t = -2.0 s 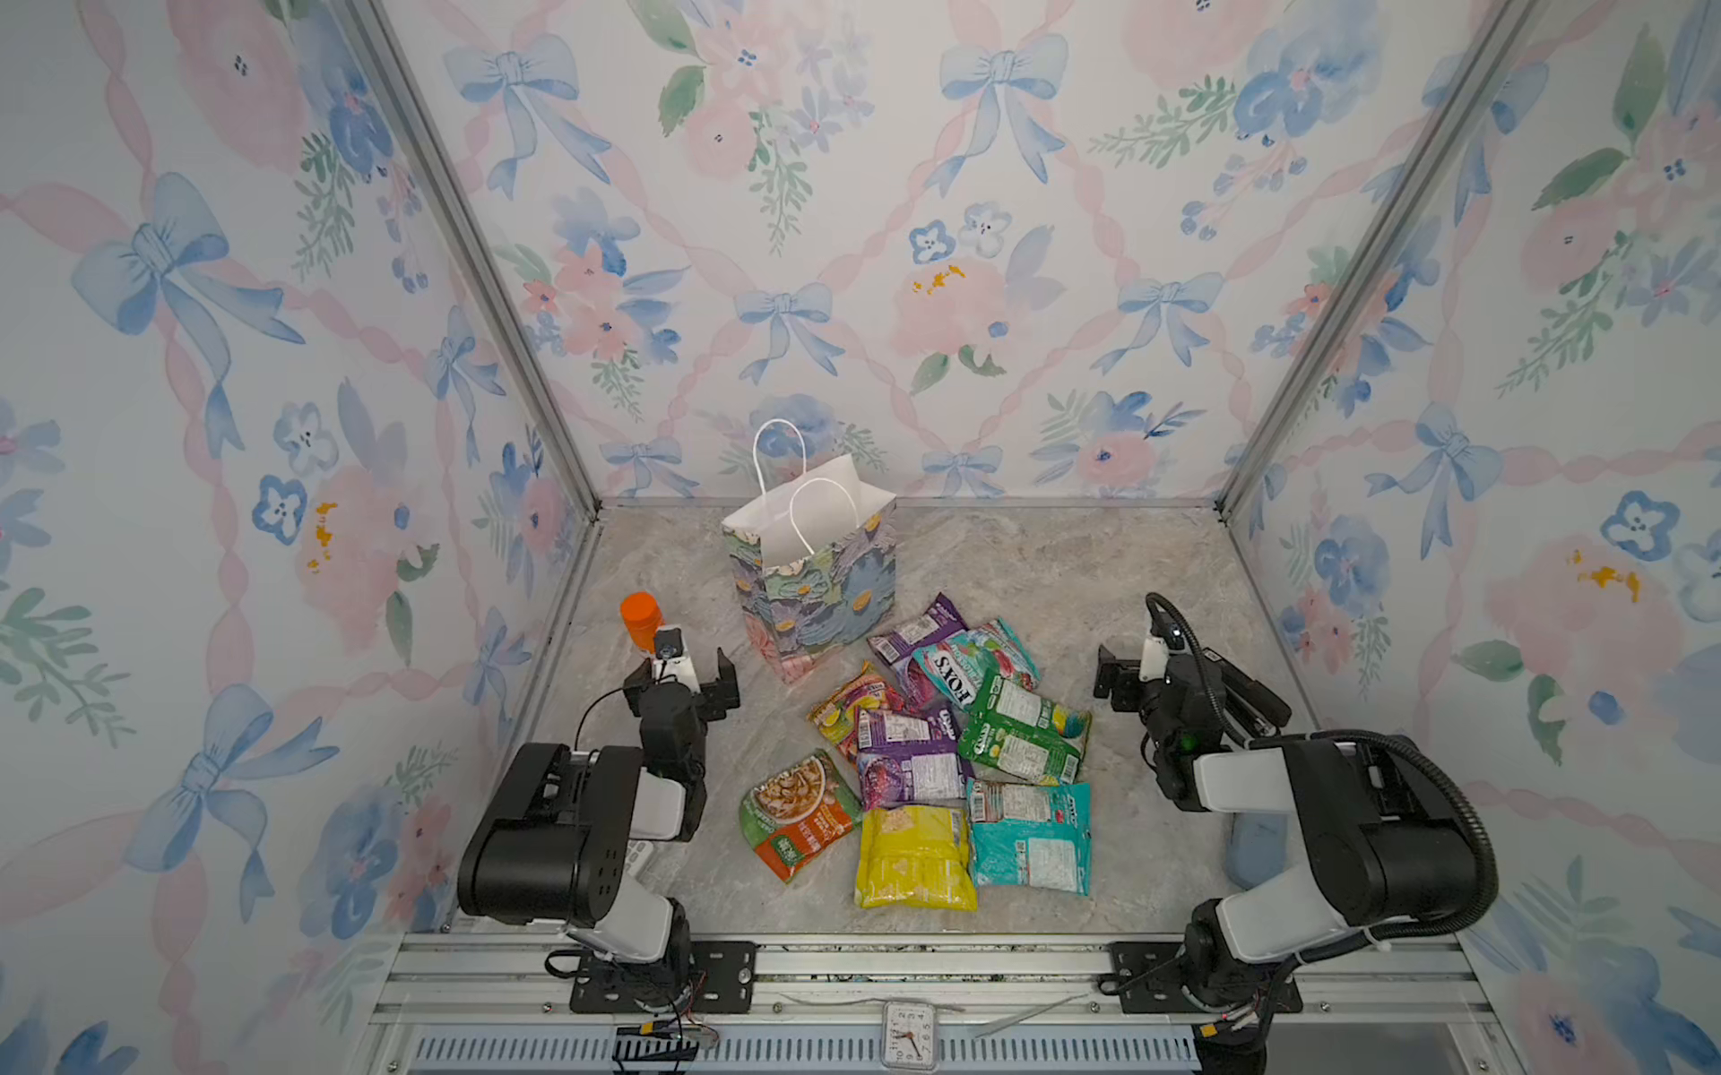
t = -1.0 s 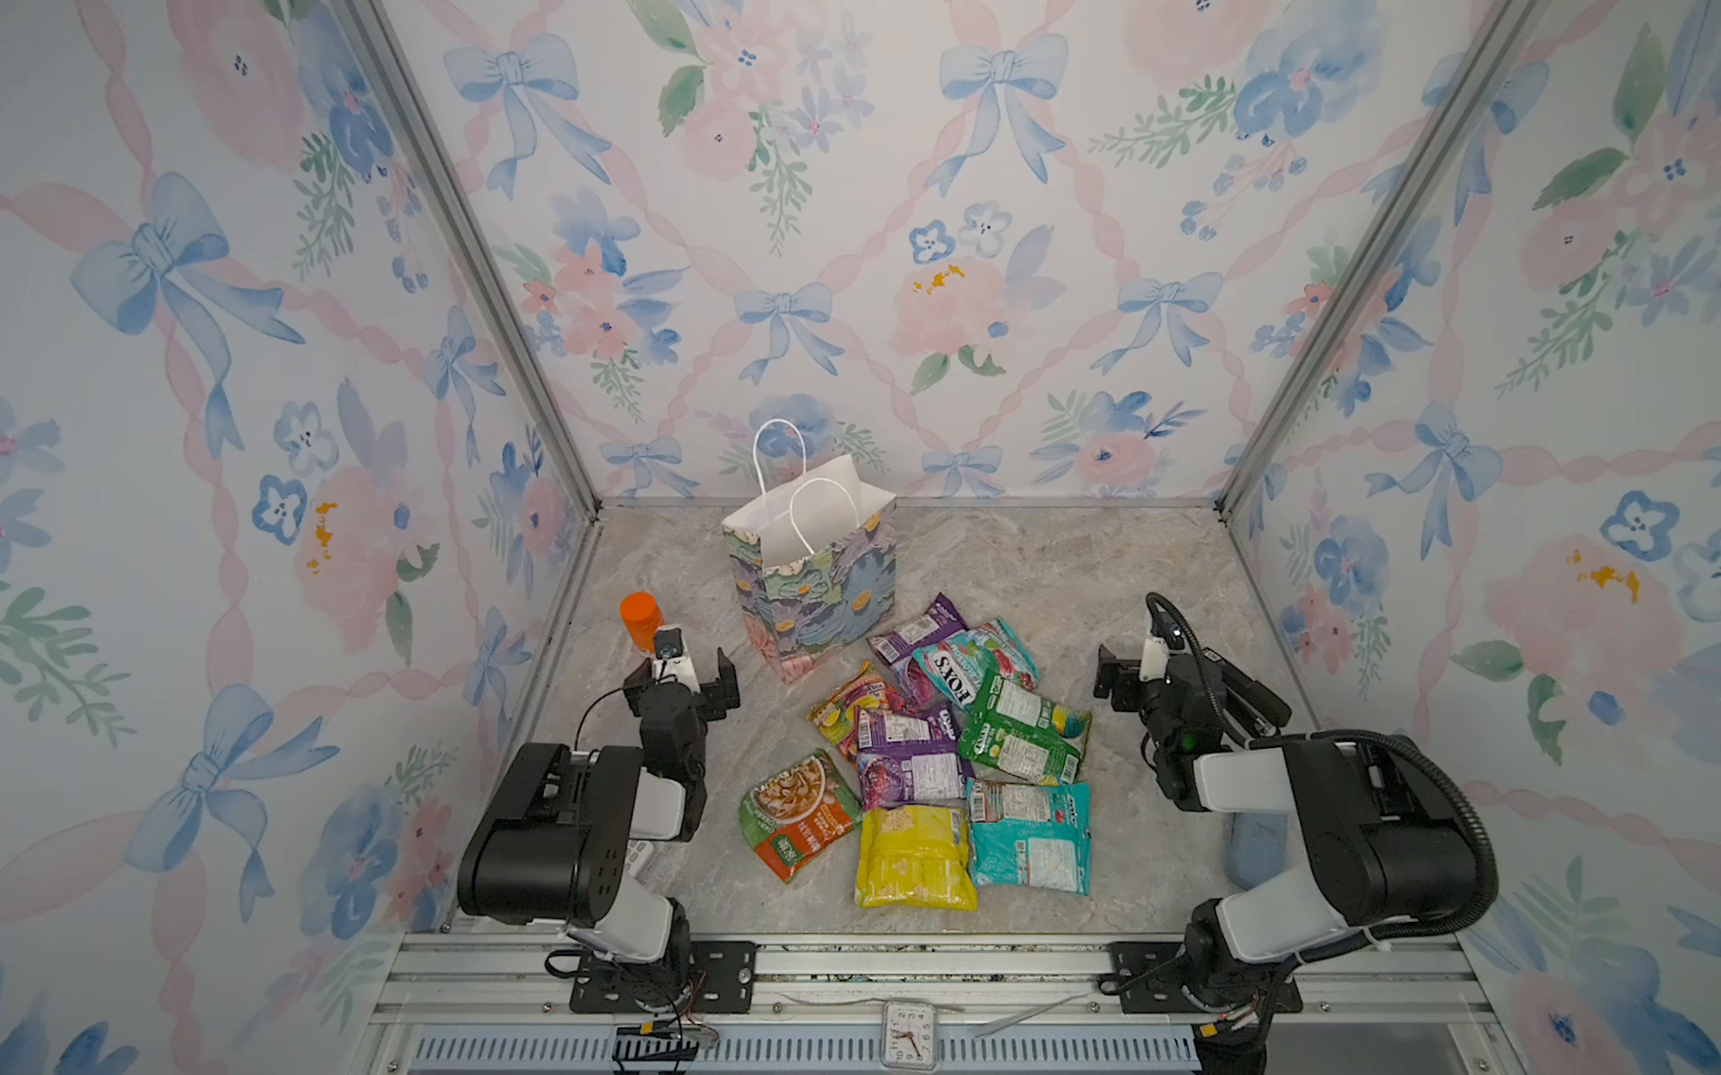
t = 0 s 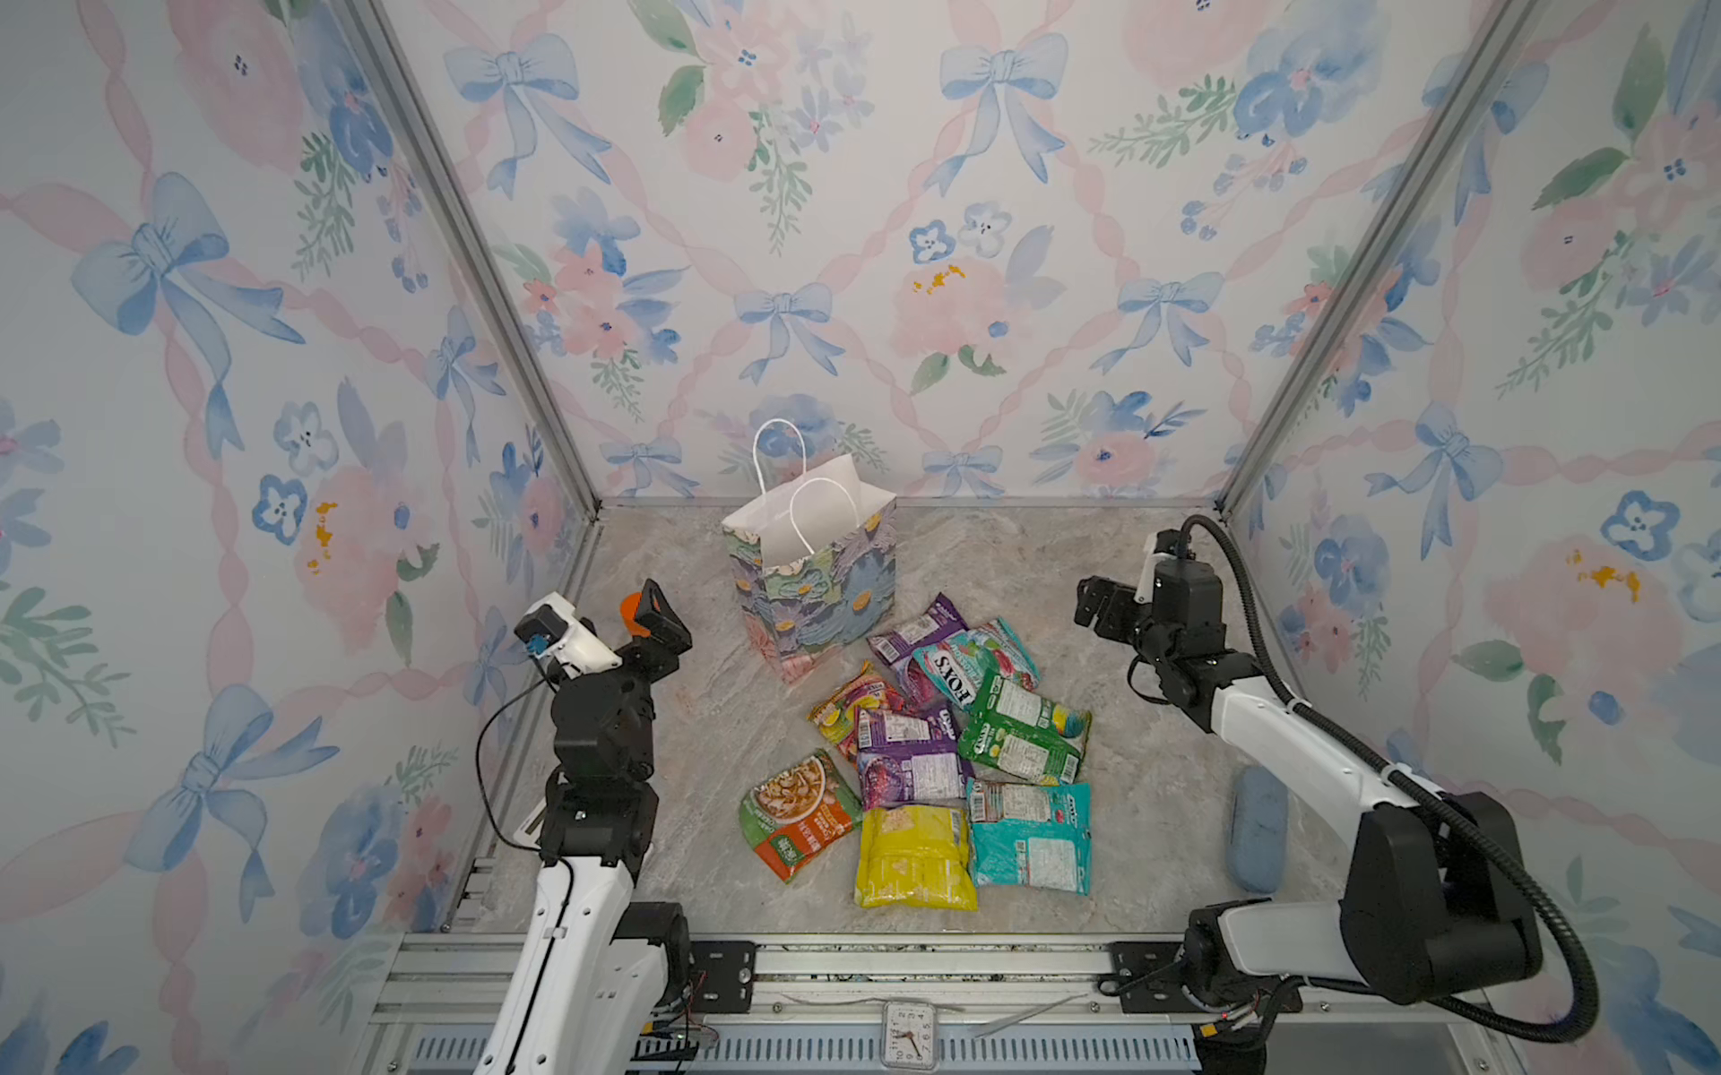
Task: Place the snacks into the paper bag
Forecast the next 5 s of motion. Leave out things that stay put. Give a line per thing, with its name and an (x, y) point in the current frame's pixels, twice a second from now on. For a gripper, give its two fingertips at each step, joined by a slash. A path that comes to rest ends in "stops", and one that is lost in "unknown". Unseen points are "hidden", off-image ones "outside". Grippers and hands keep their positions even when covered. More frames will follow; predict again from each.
robot's left gripper: (592, 619)/(652, 583) (668, 511)/(720, 501) (721, 472)/(758, 470) (733, 498)/(769, 500) (749, 517)/(758, 518) (750, 522)/(761, 523) stops
robot's right gripper: (1079, 586)/(1140, 602) (1036, 587)/(1101, 587) (1029, 598)/(1093, 594) (1024, 600)/(1087, 596) (1014, 604)/(1077, 598) (987, 626)/(1047, 616) (946, 707)/(994, 687) (938, 792)/(978, 781) (984, 846)/(1030, 839) (1060, 846)/(1105, 866) (1045, 837)/(1079, 855)

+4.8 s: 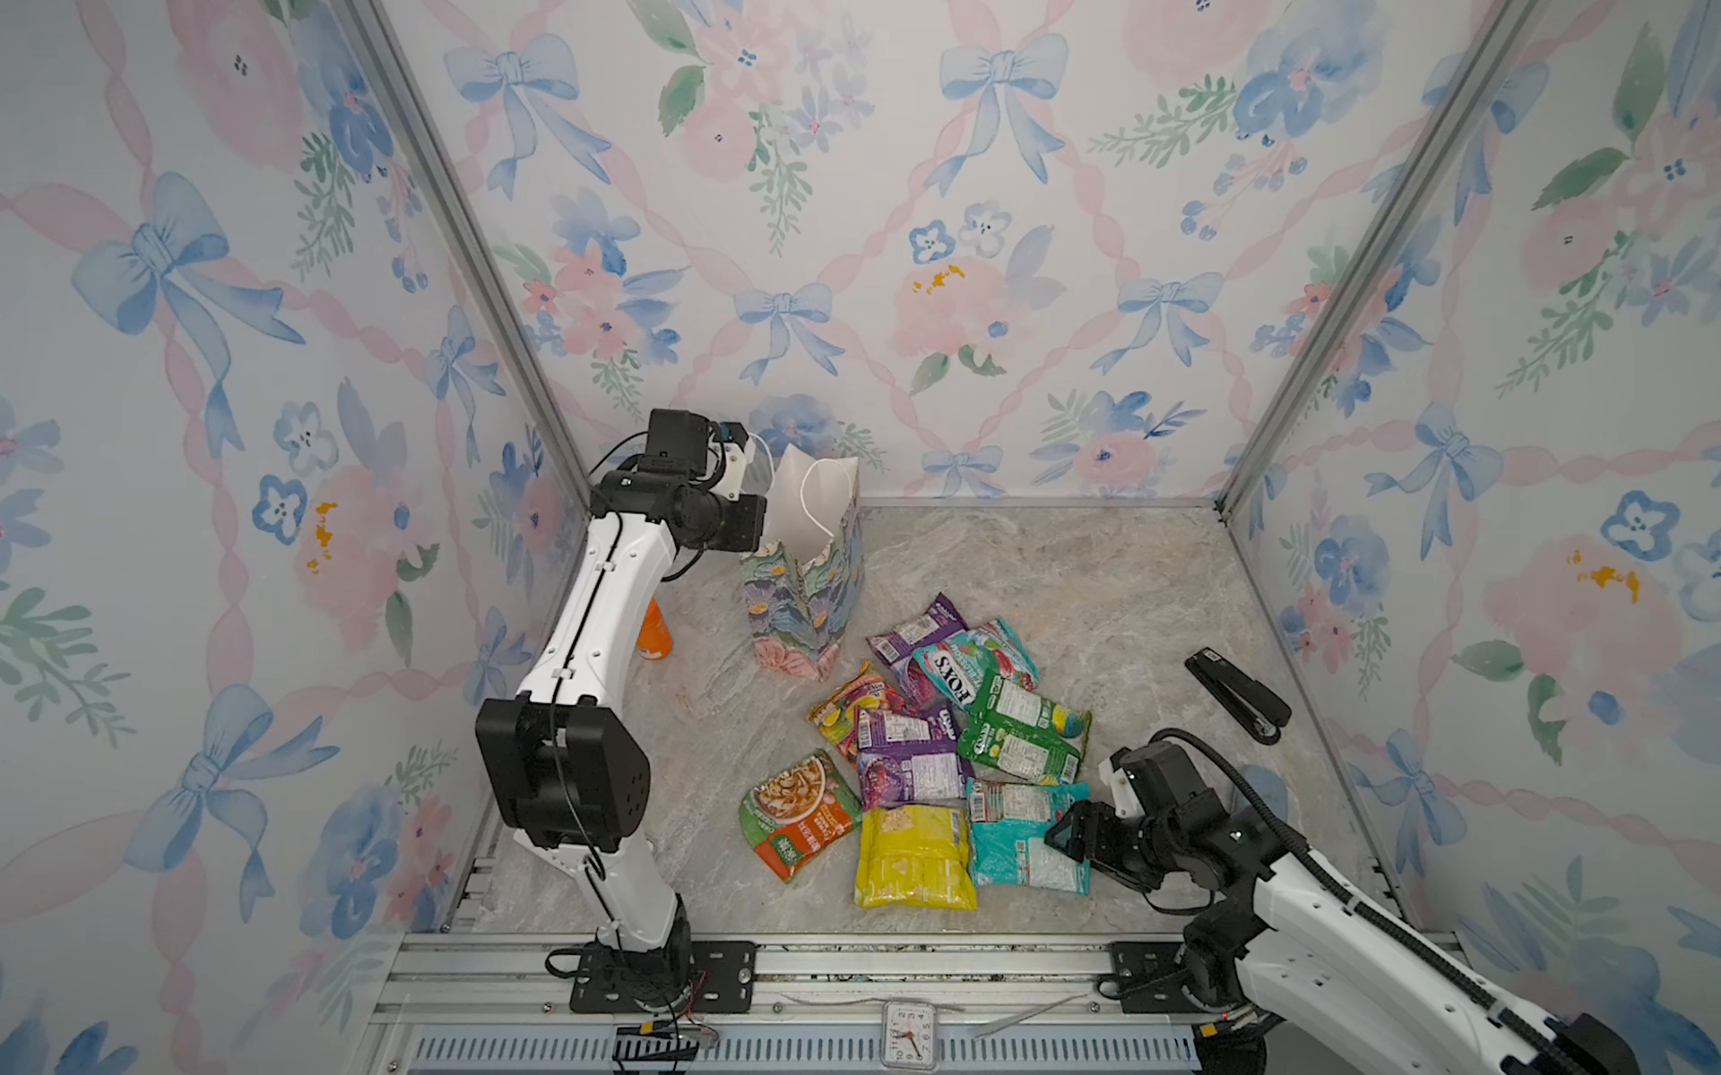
teal snack packet: (1030, 836) (1025, 833) (1038, 766) (1014, 646) (956, 496) (904, 395) (863, 423) (850, 452) (860, 484) (855, 508) (839, 527)
robot's left gripper: (759, 530)/(760, 530) (760, 530)/(760, 530) (760, 530)/(761, 530) (764, 531)/(765, 531) (771, 533)/(772, 533) (780, 536)/(781, 536) (793, 539)/(793, 539) (785, 536)/(786, 536) (774, 531)/(774, 531) stops
robot's right gripper: (1047, 840)/(1088, 860) (1054, 841)/(1067, 847) (1062, 787)/(1063, 787) (1030, 655)/(1031, 655) (969, 494)/(971, 494) (922, 406)/(923, 406) (877, 415)/(879, 415) (881, 464)/(882, 463) (889, 490)/(890, 489) (881, 520)/(882, 519) (861, 535)/(862, 533)

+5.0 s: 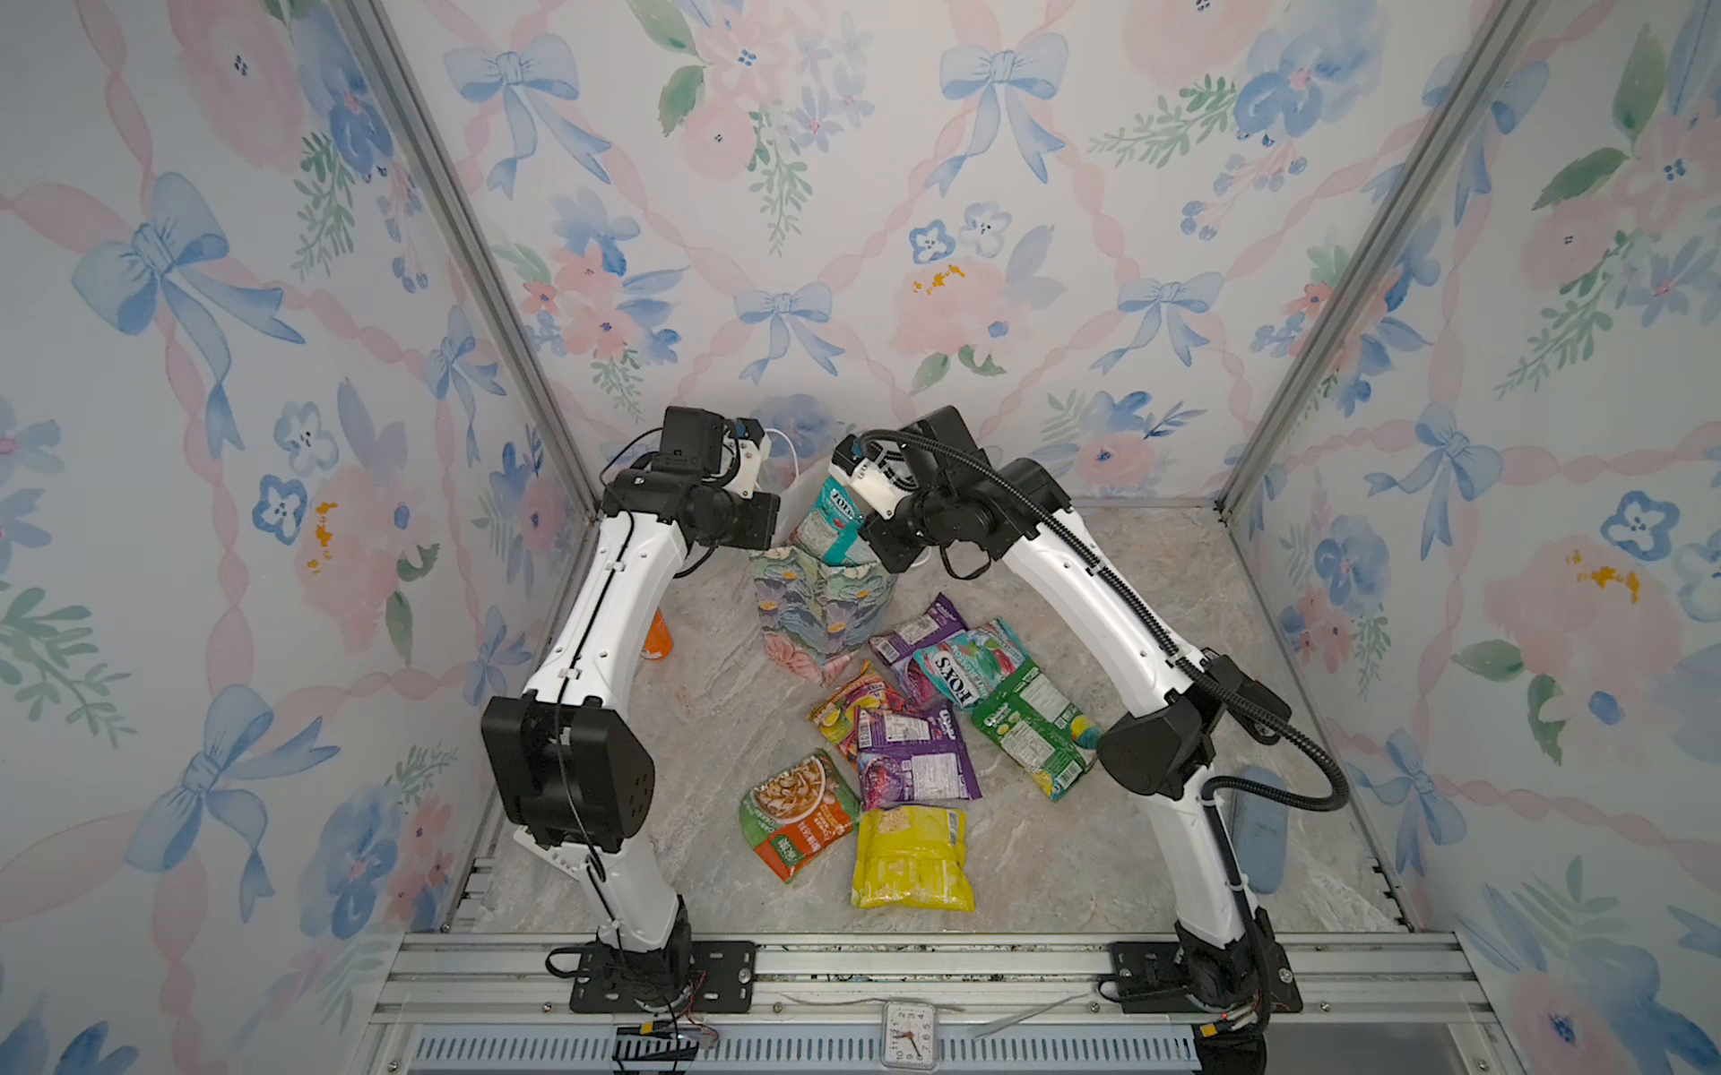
teal snack packet: (839, 527) (835, 544) (832, 561) (828, 578) stops
yellow snack packet: (914, 857) (914, 857) (914, 857) (914, 857) (914, 857) (914, 857) (914, 857) (919, 850) (941, 826) (952, 804) (925, 755)
robot's right gripper: (861, 535)/(862, 533) (849, 524)/(858, 516) (852, 468)/(910, 439) (921, 485)/(984, 461) (954, 726)/(1005, 719) (952, 873)/(991, 873) (934, 873)/(959, 876) (949, 859)/(951, 859) (971, 832)/(973, 831) (979, 806)/(981, 805) (955, 764)/(956, 763)

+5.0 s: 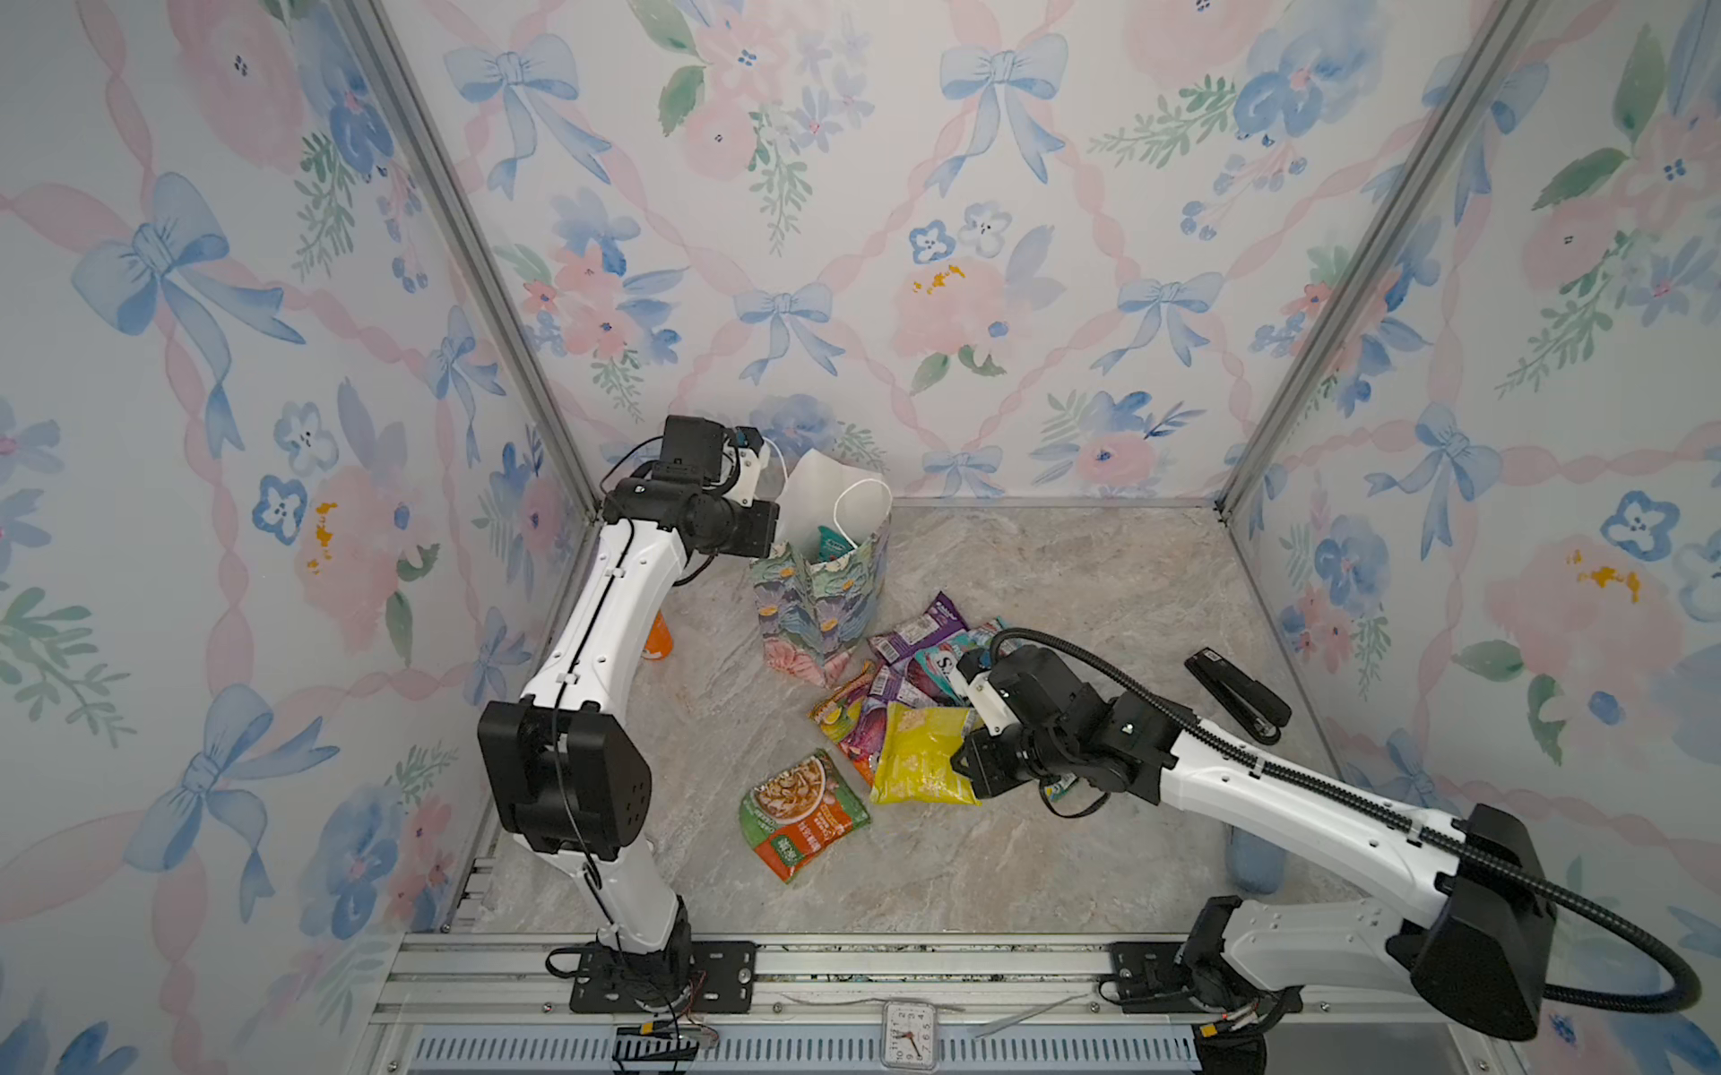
yellow snack packet: (925, 755) (906, 715) (943, 587) (953, 469) (919, 421) (864, 429) (850, 460) (847, 494) (839, 518) (832, 531) (829, 564)
robot's right gripper: (955, 764)/(956, 763) (936, 723)/(938, 723) (984, 596)/(986, 596) (979, 488)/(981, 487) (943, 434)/(945, 433) (887, 446)/(888, 445) (885, 474)/(887, 473) (882, 495)/(883, 493) (879, 509)/(880, 507) (866, 523)/(867, 521) (848, 539)/(869, 500)

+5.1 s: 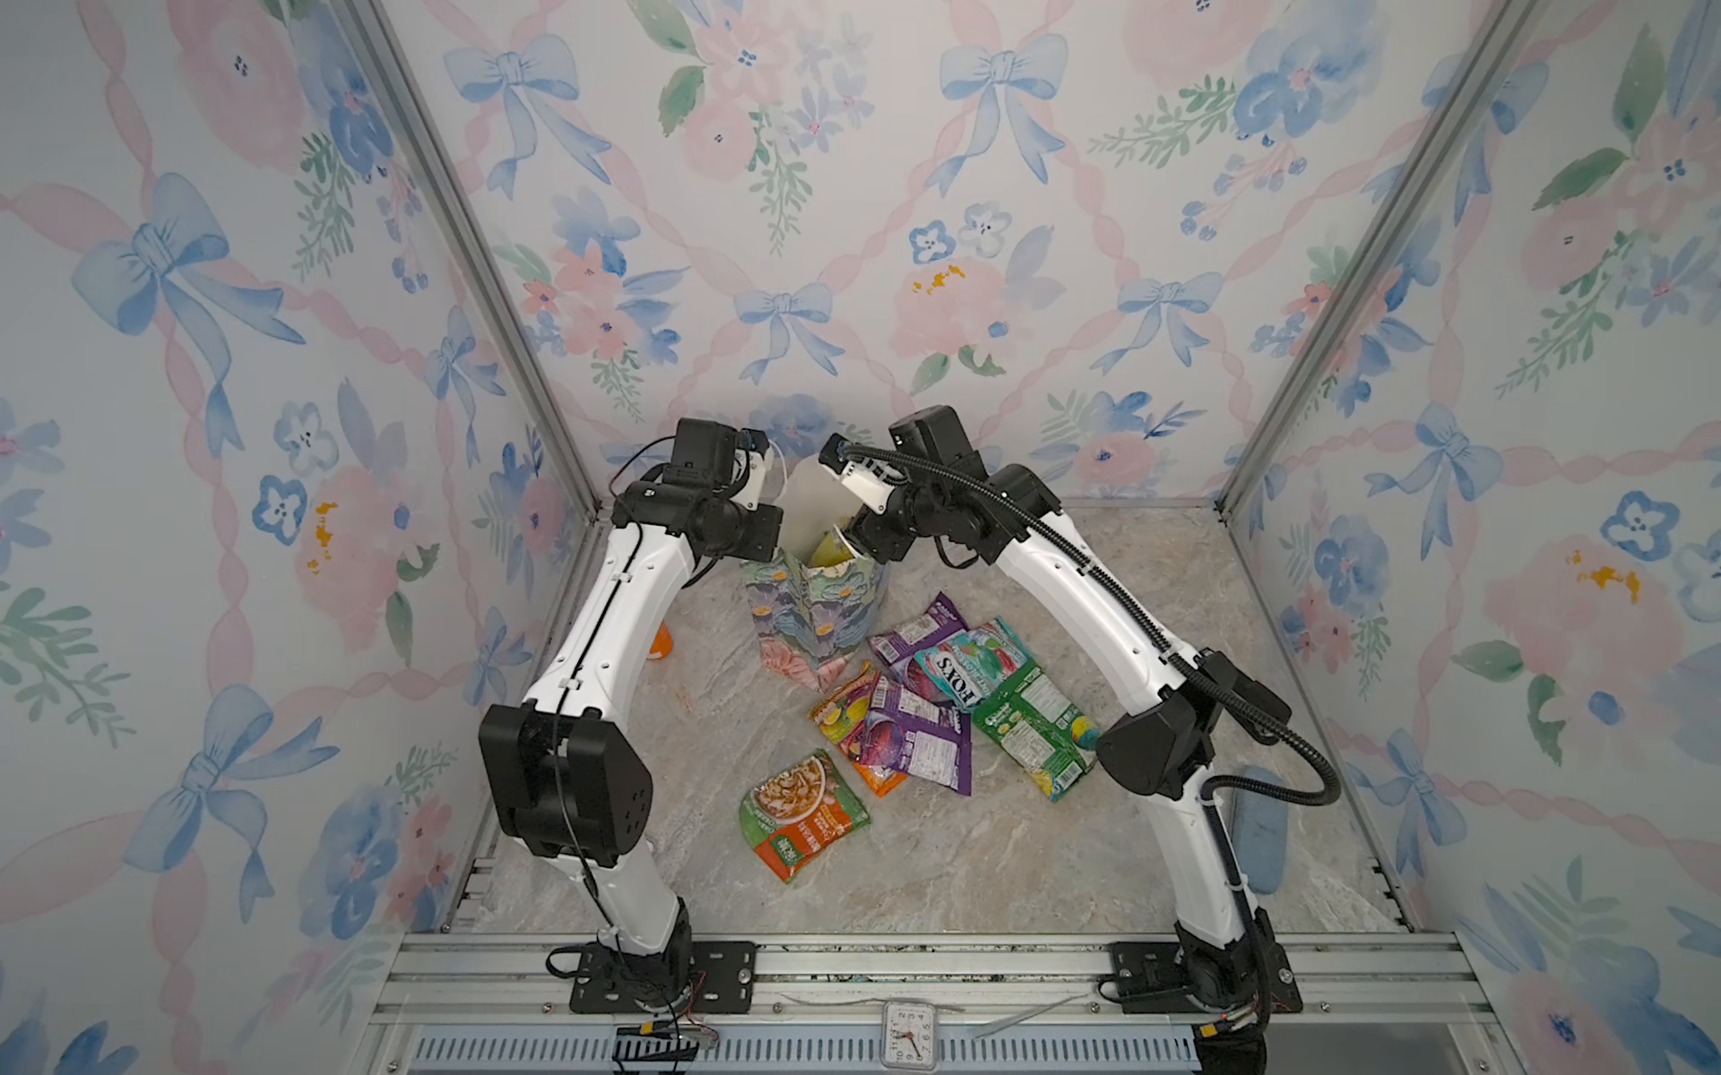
robot's right gripper: (842, 534)/(869, 491) (837, 505)/(885, 456) (917, 524)/(971, 502) (957, 662)/(1003, 661) (952, 743)/(985, 750) (941, 750)/(967, 757) (942, 754)/(955, 758) (944, 756)/(946, 756) (951, 751)/(952, 751) (939, 740)/(969, 744) (929, 742)/(957, 746)

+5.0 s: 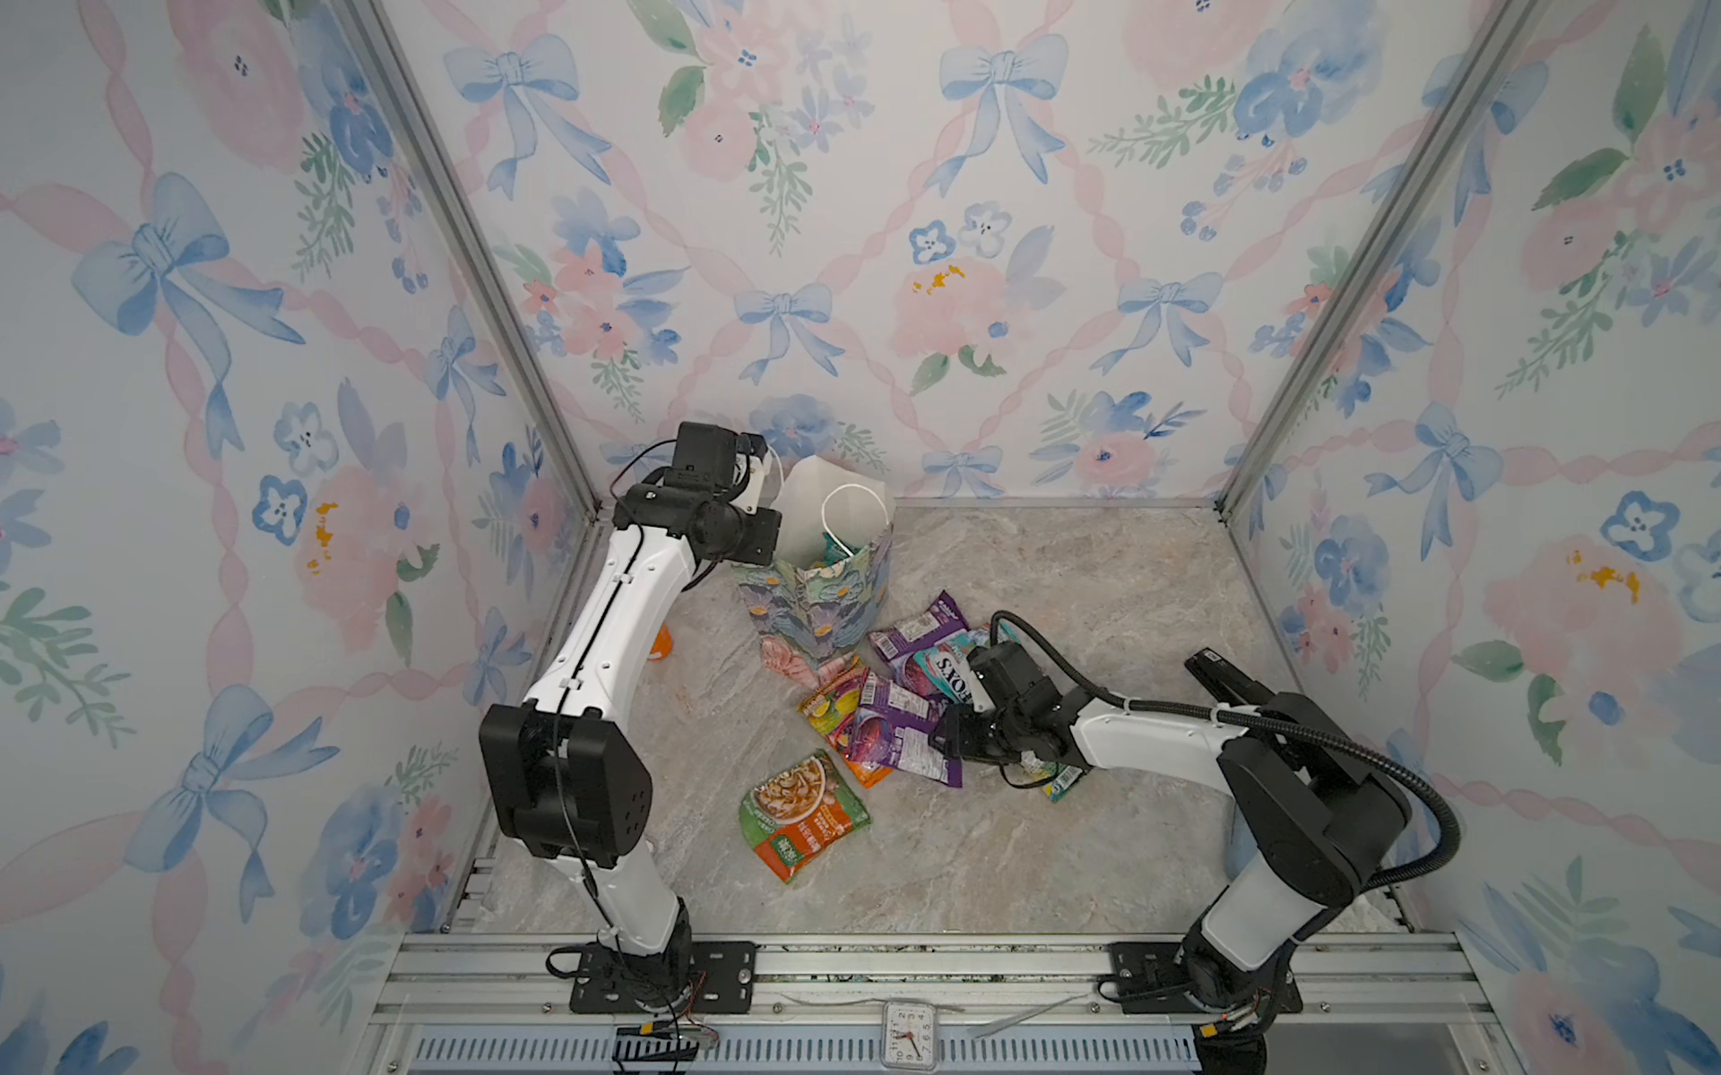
large purple snack packet: (909, 728) (909, 726) (916, 723) (934, 704) (964, 673) (975, 669) (979, 672) (973, 669) (966, 667) stops
robot's right gripper: (929, 742)/(957, 746) (939, 742)/(941, 742) (952, 722)/(953, 722) (960, 699)/(962, 699) (1003, 658)/(1006, 658) (1024, 690)/(1050, 697) (1021, 716)/(1043, 734) (1010, 694)/(1026, 714) (1002, 673)/(1012, 693) (1001, 672)/(1006, 683) (1000, 662)/(1001, 664)

